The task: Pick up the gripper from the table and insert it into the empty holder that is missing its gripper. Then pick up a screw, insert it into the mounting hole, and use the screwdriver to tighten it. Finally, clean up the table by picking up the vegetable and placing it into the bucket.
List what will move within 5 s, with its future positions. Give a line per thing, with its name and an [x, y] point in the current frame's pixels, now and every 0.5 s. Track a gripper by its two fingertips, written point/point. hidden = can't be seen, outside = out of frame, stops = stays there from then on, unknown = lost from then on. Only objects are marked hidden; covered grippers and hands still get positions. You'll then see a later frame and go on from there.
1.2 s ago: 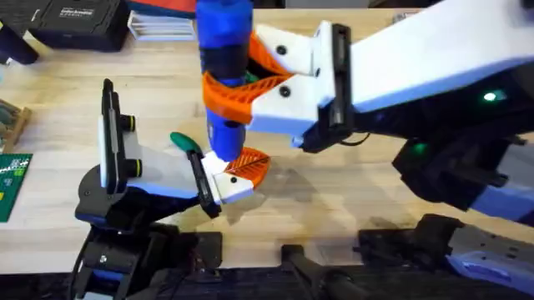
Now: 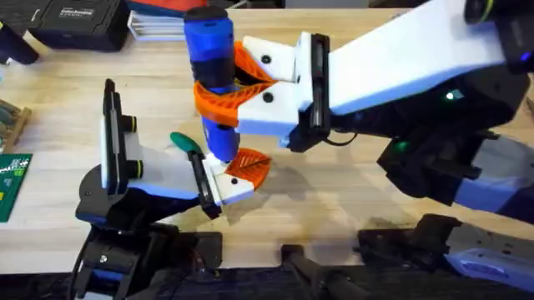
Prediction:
blue electric screwdriver: [214, 86] [215, 84] [230, 66] [319, 60] [401, 81] [399, 100] [398, 113] stops
left gripper: [270, 157]/[271, 160] [270, 158]/[271, 160] [270, 157]/[271, 160] [270, 157]/[271, 160] [268, 153]/[273, 165] [263, 145]/[278, 174] [254, 134]/[279, 173] [233, 120]/[260, 146] [215, 117]/[214, 139] [207, 114]/[176, 138] [197, 128]/[168, 153]
right gripper: [209, 58]/[194, 84] [209, 57]/[194, 84] [224, 32]/[210, 56] [317, 28]/[301, 42] [401, 63]/[382, 71] [392, 84]/[375, 94] [383, 95]/[368, 106] [375, 81]/[361, 87] [370, 75]/[359, 79] [369, 72]/[358, 75] [369, 70]/[359, 73]

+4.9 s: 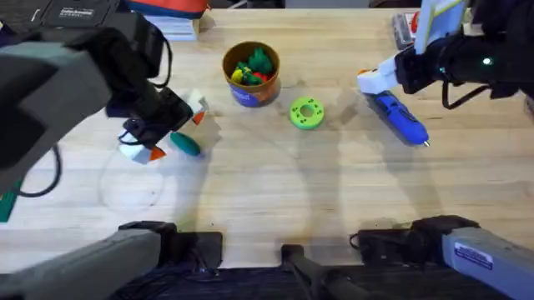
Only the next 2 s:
green toy cucumber: [186, 143] [184, 141] [199, 88] [234, 50] [249, 56]
left gripper: [199, 124]/[165, 155] [193, 137]/[176, 148] [207, 82]/[187, 94] [243, 40]/[220, 59] [259, 44]/[231, 72]

